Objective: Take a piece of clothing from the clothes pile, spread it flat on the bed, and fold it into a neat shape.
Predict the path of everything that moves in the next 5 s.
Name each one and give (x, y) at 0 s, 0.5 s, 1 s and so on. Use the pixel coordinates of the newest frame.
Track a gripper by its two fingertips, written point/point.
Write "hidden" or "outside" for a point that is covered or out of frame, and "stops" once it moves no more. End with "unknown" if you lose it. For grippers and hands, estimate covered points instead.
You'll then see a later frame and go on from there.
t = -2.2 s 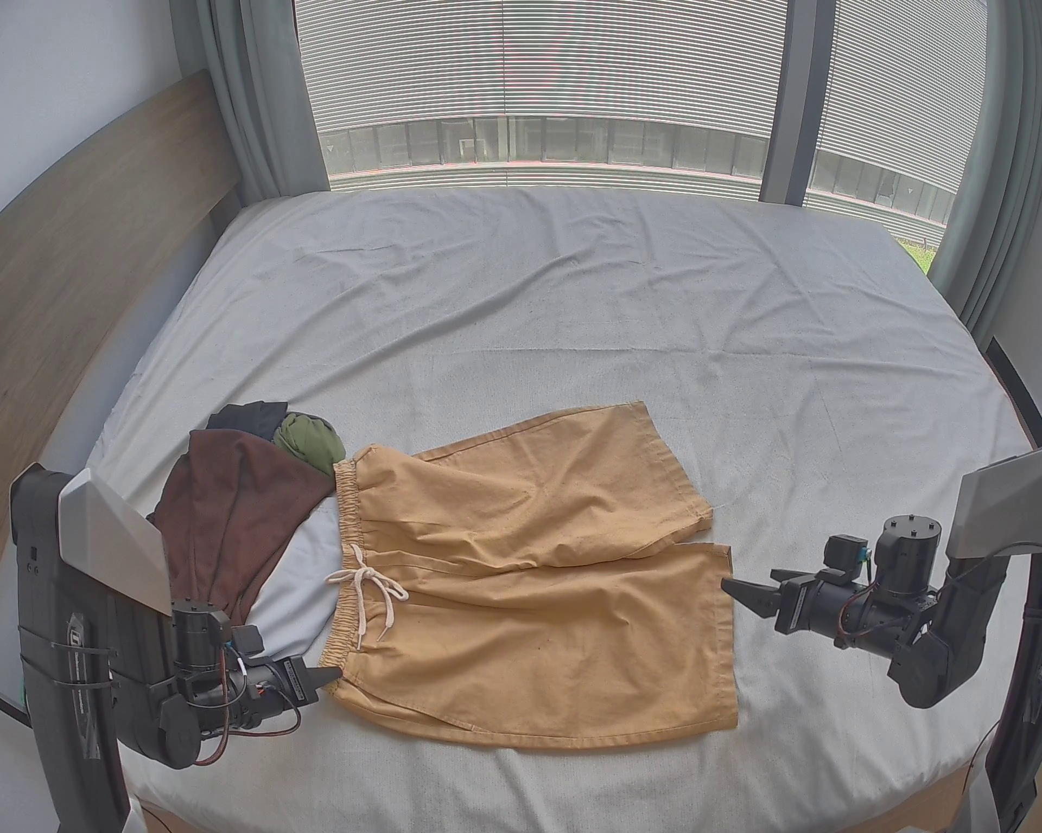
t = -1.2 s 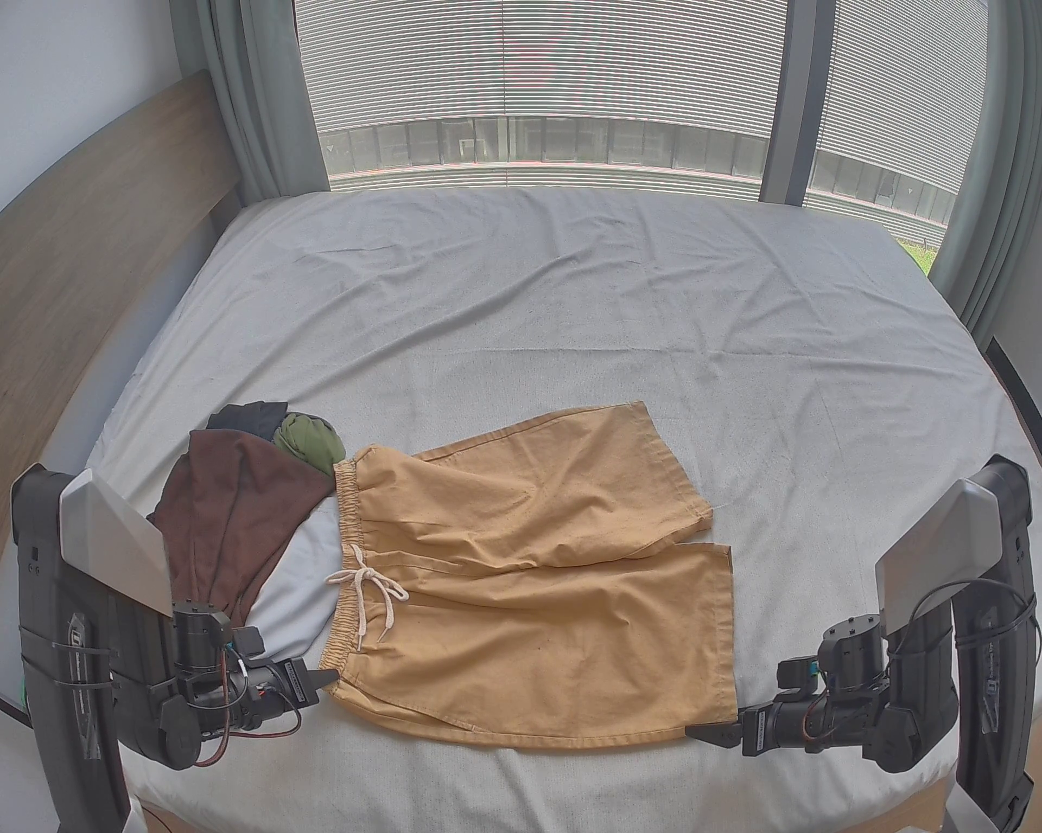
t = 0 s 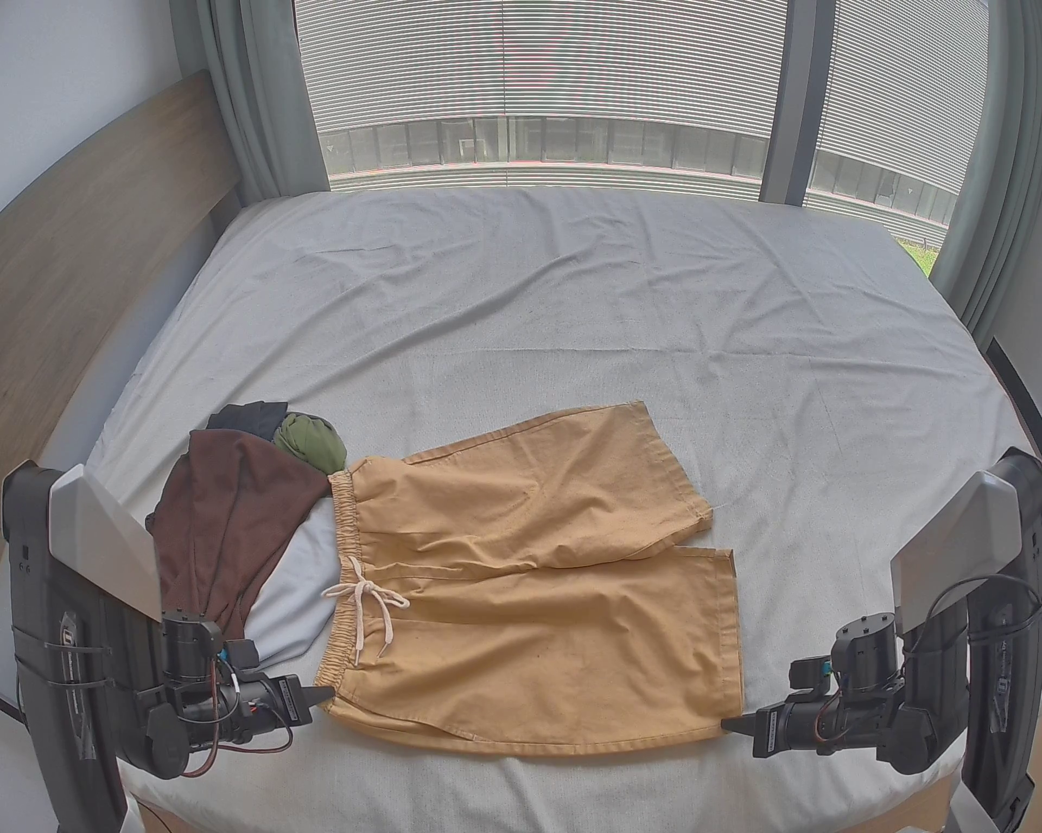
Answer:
tan drawstring shorts: (534, 589) (534, 592) (534, 571) (531, 545) (529, 527) (528, 515) (530, 503) (532, 498) (531, 495) (528, 495) (519, 501)
robot's left gripper: (328, 690)/(332, 690) (320, 701)/(324, 701) (315, 650)/(319, 650) (312, 591)/(315, 590) (309, 573)/(312, 572) (304, 548)/(307, 546) (300, 518)/(303, 515) (303, 503)/(306, 500) (316, 490)/(318, 487) (317, 484)/(319, 481) (309, 487)/(322, 472)
robot's right gripper: (724, 718)/(727, 717) (728, 716)/(731, 715) (730, 641)/(733, 641) (731, 551)/(733, 551) (731, 514)/(733, 514) (729, 471)/(732, 472) (720, 412)/(723, 412) (703, 383)/(705, 384) (689, 384)/(692, 385) (676, 385)/(679, 386) (657, 374)/(682, 384)

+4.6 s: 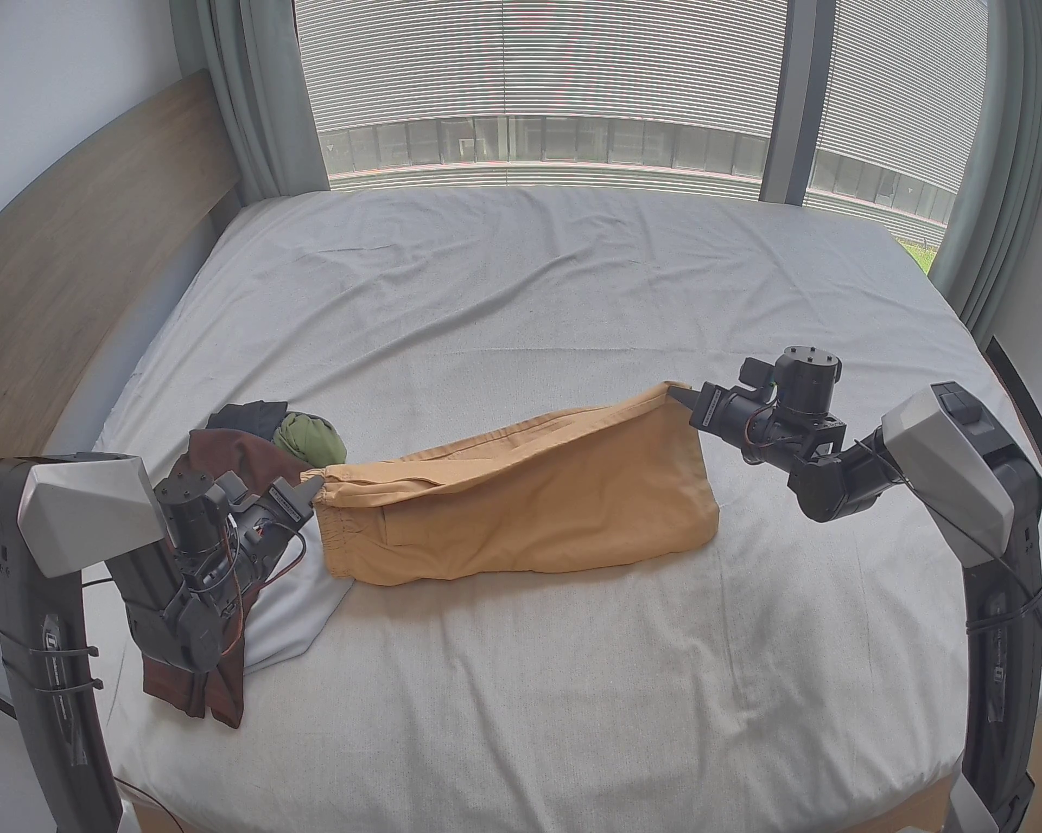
tan drawstring shorts: (527, 495) (519, 501) (515, 503) (515, 503) (515, 503) (515, 503) (515, 503) (515, 503) (517, 506) (522, 511) (542, 533)
robot's left gripper: (315, 482)/(318, 479) (303, 492)/(329, 461) (287, 495)/(320, 454) (276, 486)/(308, 440) (288, 482)/(323, 437) (293, 486)/(330, 443) stops
robot's right gripper: (673, 386)/(676, 387) (651, 367)/(690, 382) (654, 400)/(699, 416) (662, 472)/(710, 487) (651, 520)/(702, 533) (631, 543)/(684, 553) (616, 527)/(667, 539) (600, 503)/(651, 516) (616, 507)/(642, 513) (634, 509)/(640, 510) (660, 548)/(666, 549)

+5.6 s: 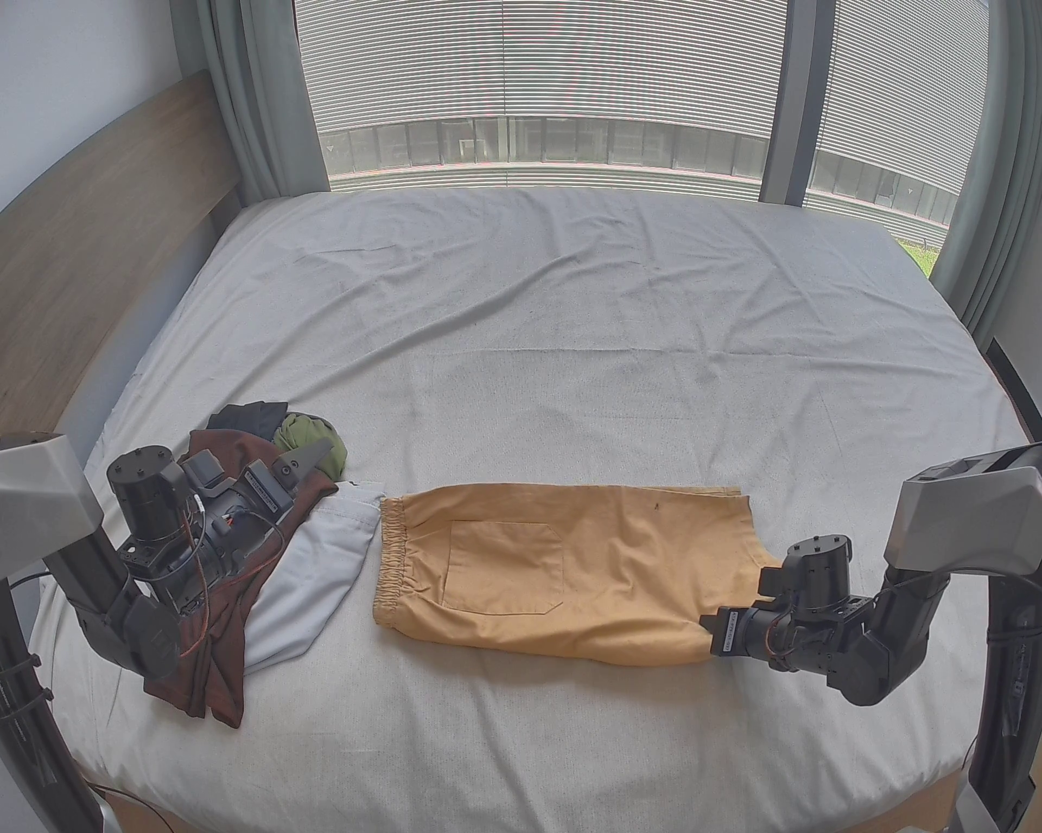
tan drawstring shorts: (576, 573) (593, 591) (594, 595) (594, 595) (594, 595) (594, 595) (594, 595) (594, 595) (592, 595) (584, 596) (550, 598)
robot's left gripper: (294, 485)/(329, 443) (298, 489)/(333, 447) (316, 517)/(353, 478) (327, 549)/(367, 514) (347, 589)/(393, 562) (369, 614)/(422, 590) (408, 617)/(466, 595) (414, 594)/(468, 566) (416, 596)/(467, 569) (409, 582)/(415, 579) (361, 575)/(368, 571)
robot's right gripper: (703, 613)/(709, 613) (723, 637)/(729, 637) (693, 660)/(752, 656) (644, 709)/(701, 690) (649, 594)/(694, 585) (674, 544)/(716, 542) (677, 540)/(718, 539) (674, 546)/(715, 543) (673, 546)/(714, 544) (671, 552)/(713, 549) (666, 565)/(709, 562)

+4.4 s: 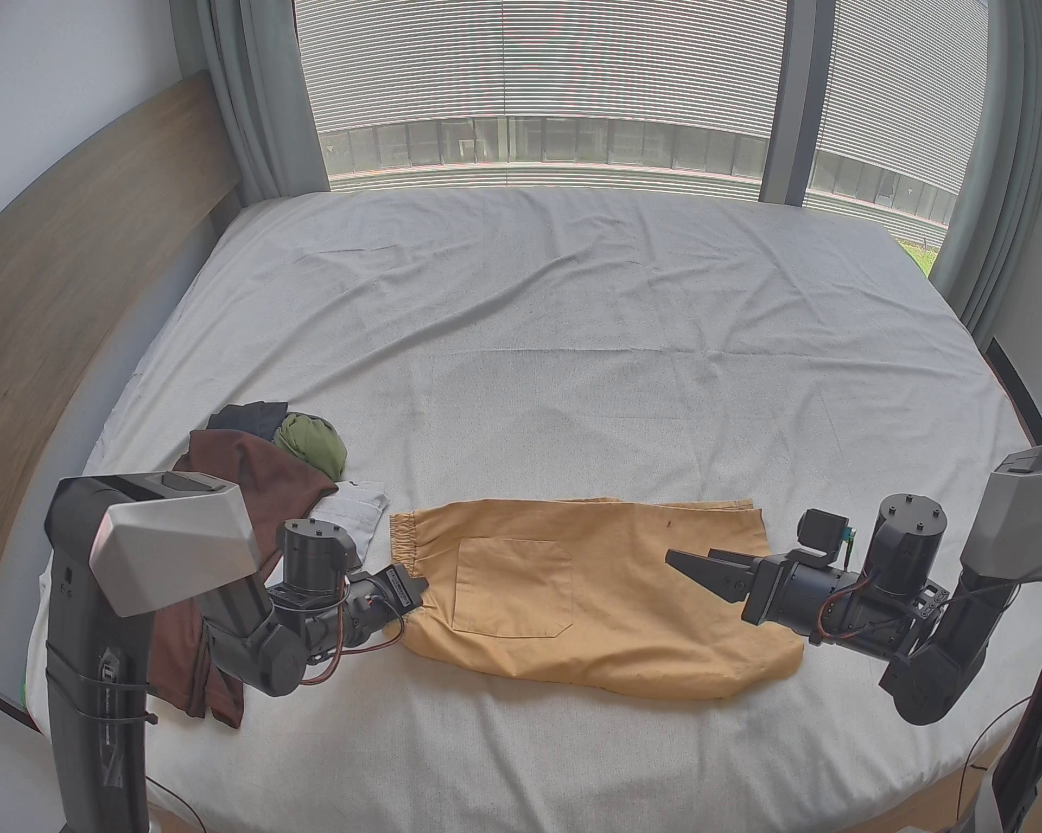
tan drawstring shorts: (591, 595) (557, 597) (523, 599) (511, 600) (538, 600) (569, 601) (584, 605) (594, 609) (598, 614) stops
robot's left gripper: (417, 583)/(423, 579) (369, 578)/(376, 575) (324, 567)/(330, 563) (325, 558)/(331, 554) (395, 535)/(402, 532) (477, 532)/(486, 529) (537, 540)/(545, 537) (593, 558)/(602, 556) (608, 579)/(616, 578) (579, 585)/(645, 572) (537, 578)/(608, 562)
robot's right gripper: (672, 550)/(713, 548) (667, 563)/(709, 560) (659, 576)/(702, 572) (656, 580)/(700, 576) (662, 576)/(705, 573) (666, 569)/(709, 567) (677, 555)/(719, 555) (683, 550)/(724, 551) stops

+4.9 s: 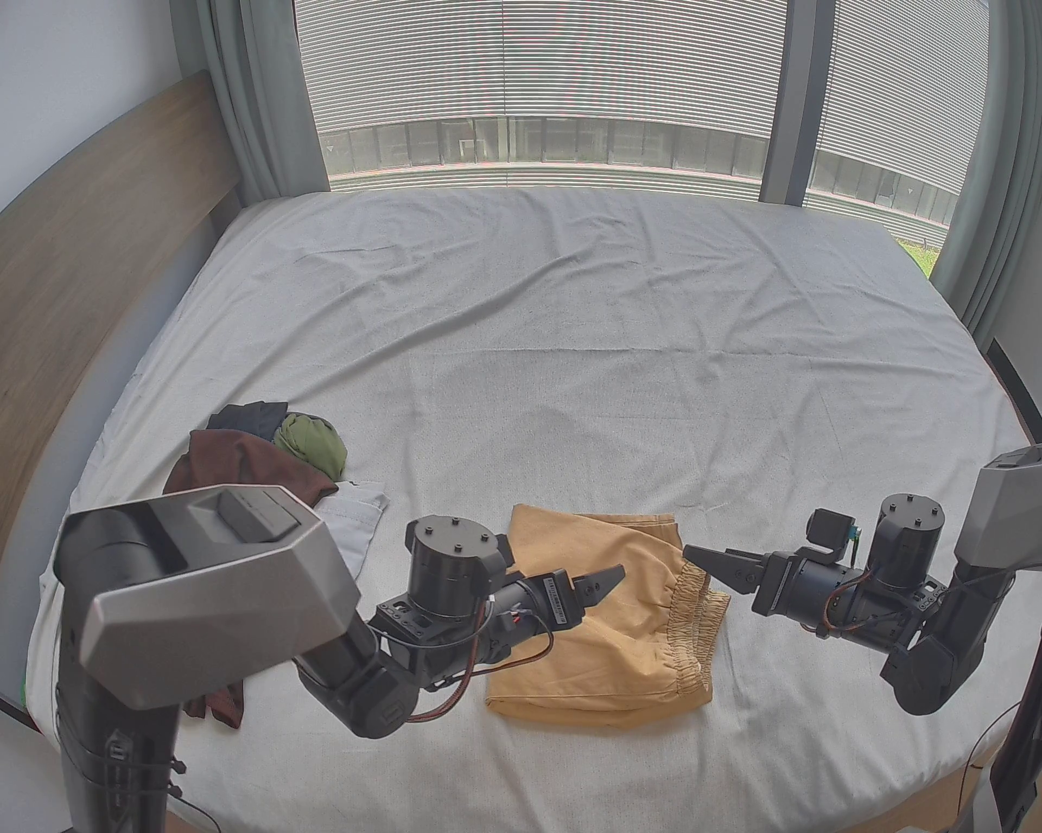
tan drawstring shorts: (601, 618) (601, 618) (601, 618) (601, 618) (601, 618) (601, 618) (601, 618) (601, 618) (599, 617) (591, 582) (581, 538)
robot's left gripper: (550, 584)/(620, 569) (436, 553)/(504, 533) (315, 530)/(368, 510) (277, 544)/(330, 536) (275, 588)/(331, 598) (275, 597)/(331, 608) (273, 591)/(330, 603) stops
robot's right gripper: (689, 546)/(729, 548) (686, 557)/(727, 555) (681, 570)/(725, 564) (693, 576)/(738, 570) (688, 630)/(734, 623) (671, 662)/(719, 654) (645, 676)/(695, 670) (633, 681)/(682, 677) (653, 681)/(660, 680) (639, 618)/(646, 617) (626, 537)/(632, 536)

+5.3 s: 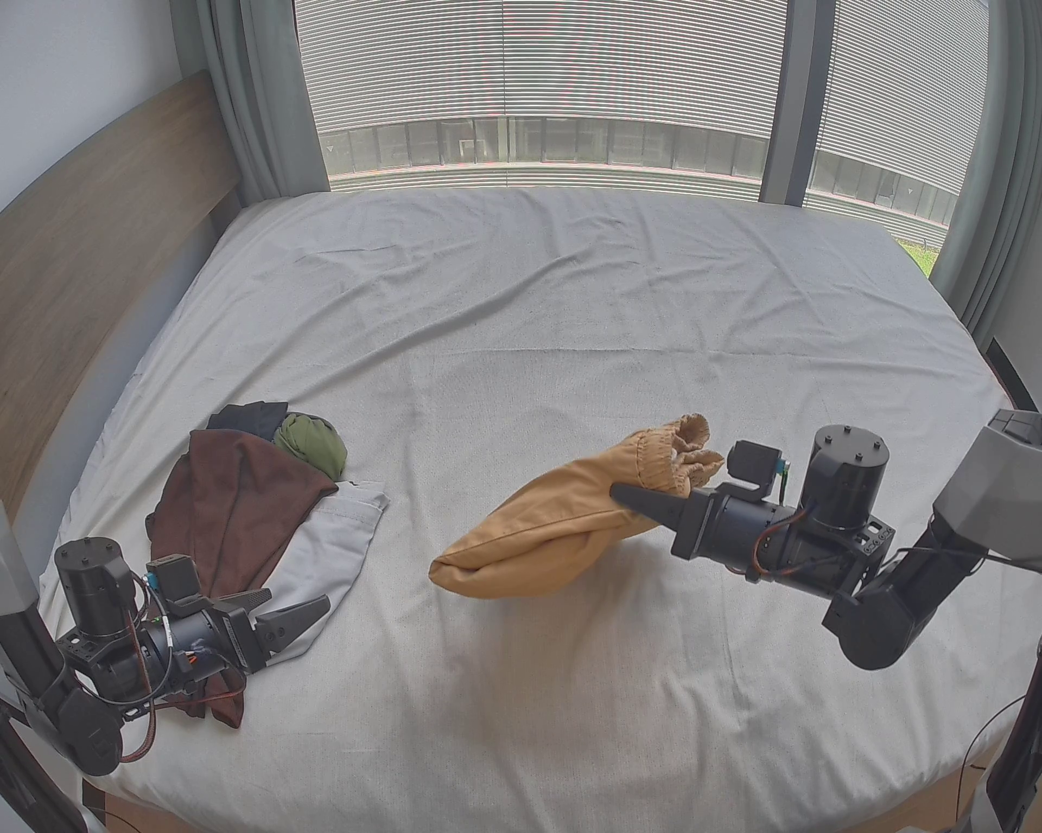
tan drawstring shorts: (575, 512) (575, 423) (570, 386) (567, 379) (566, 384) (563, 413) (561, 455) (563, 463) stops
robot's right gripper: (616, 486)/(622, 486) (601, 389)/(608, 391) (594, 342)/(600, 344) (578, 334)/(584, 337) (578, 305)/(584, 308) (584, 410)/(590, 412) (606, 493)/(612, 493) (601, 523)/(616, 523) (590, 576)/(637, 574) (567, 464)/(613, 472) (577, 484)/(620, 494)

